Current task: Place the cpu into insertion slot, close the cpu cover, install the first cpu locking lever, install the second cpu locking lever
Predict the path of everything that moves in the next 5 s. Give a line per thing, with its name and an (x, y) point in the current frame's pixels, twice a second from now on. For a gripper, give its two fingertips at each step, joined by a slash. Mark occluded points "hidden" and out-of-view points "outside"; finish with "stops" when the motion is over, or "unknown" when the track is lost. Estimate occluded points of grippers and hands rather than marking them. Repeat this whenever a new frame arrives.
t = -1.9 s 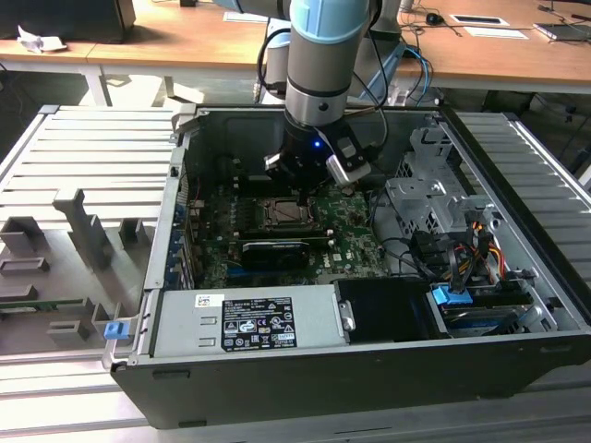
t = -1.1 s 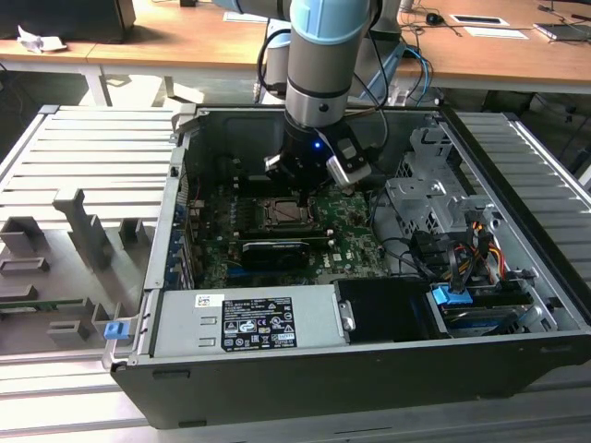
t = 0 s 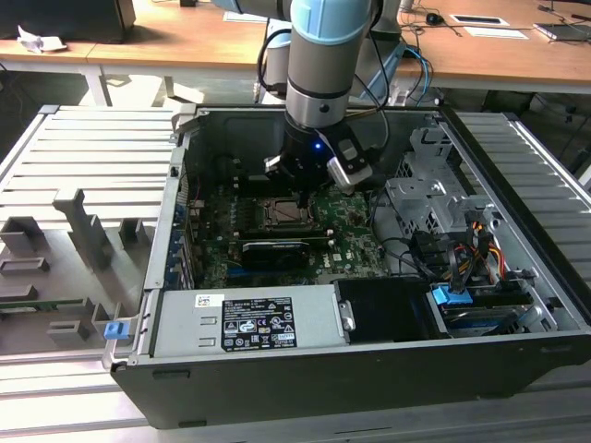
gripper: (302, 208)/(301, 208) (301, 206)/(301, 206) (303, 215)/(302, 215) (303, 216)/(302, 216) (299, 218)/(298, 218) (298, 221)/(298, 221) (297, 221)/(296, 221) (293, 221)/(293, 221) (289, 221)/(289, 221) (283, 222)/(282, 222) (274, 222)/(274, 222)

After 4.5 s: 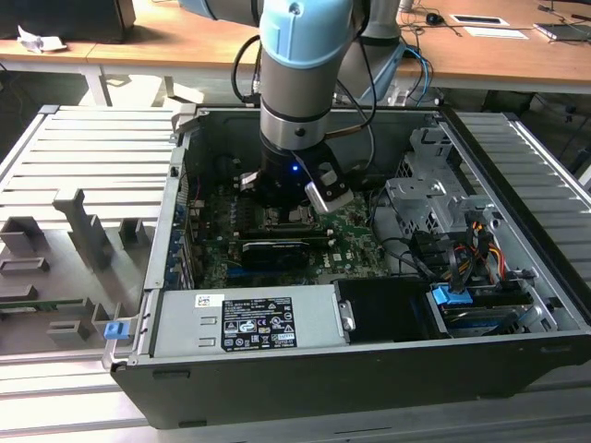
gripper: (283, 222)/(282, 222) (274, 222)/(274, 222) (273, 222)/(272, 222) (272, 225)/(272, 225) (272, 225)/(271, 225) (271, 226)/(271, 226) (271, 227)/(270, 227) (271, 227)/(270, 227) (268, 228)/(267, 228) stops

